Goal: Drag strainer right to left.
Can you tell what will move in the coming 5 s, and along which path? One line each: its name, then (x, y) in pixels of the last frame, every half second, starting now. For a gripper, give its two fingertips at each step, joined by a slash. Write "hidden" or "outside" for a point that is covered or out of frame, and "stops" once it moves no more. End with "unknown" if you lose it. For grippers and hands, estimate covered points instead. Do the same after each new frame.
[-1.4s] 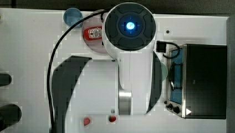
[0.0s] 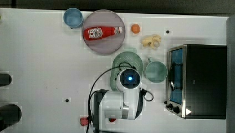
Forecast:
green oval strainer: (127, 74) (126, 74) (115, 77) (113, 78) (111, 78) (104, 82) (94, 84) (85, 83) (75, 81) (65, 80) (57, 81)
gripper: (126, 96)/(120, 80) (117, 84)/(115, 69) (111, 87)/(109, 72) (108, 87)/(106, 73) (102, 87)/(99, 73) (94, 91)/(93, 77) (82, 92)/(82, 77) (71, 90)/(72, 75) (64, 89)/(64, 73) (53, 86)/(53, 71) (48, 88)/(49, 73)

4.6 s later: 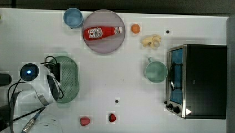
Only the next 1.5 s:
green oval strainer: (64, 79) (57, 81) (51, 79) (47, 77)
gripper: (52, 87)/(53, 72) (46, 87)/(47, 72) (33, 84)/(33, 68) (55, 89)/(51, 73)

